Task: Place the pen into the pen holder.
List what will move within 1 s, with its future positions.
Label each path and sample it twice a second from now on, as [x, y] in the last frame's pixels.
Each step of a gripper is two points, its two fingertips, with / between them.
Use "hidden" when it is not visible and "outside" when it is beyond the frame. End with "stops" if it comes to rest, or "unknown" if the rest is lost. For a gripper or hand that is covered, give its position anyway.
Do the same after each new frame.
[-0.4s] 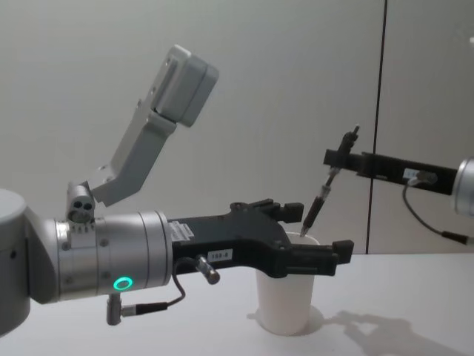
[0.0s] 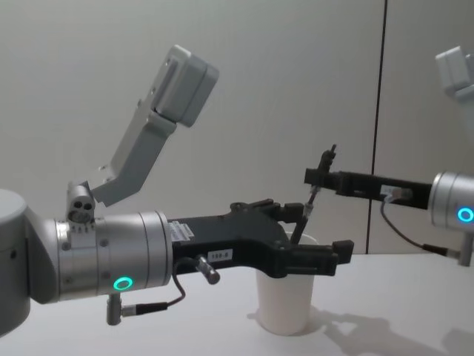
black pen: [311, 202] [302, 272] [302, 268]
right gripper: [307, 177]/[315, 177] [285, 184]/[298, 186] [278, 181]/[295, 185]

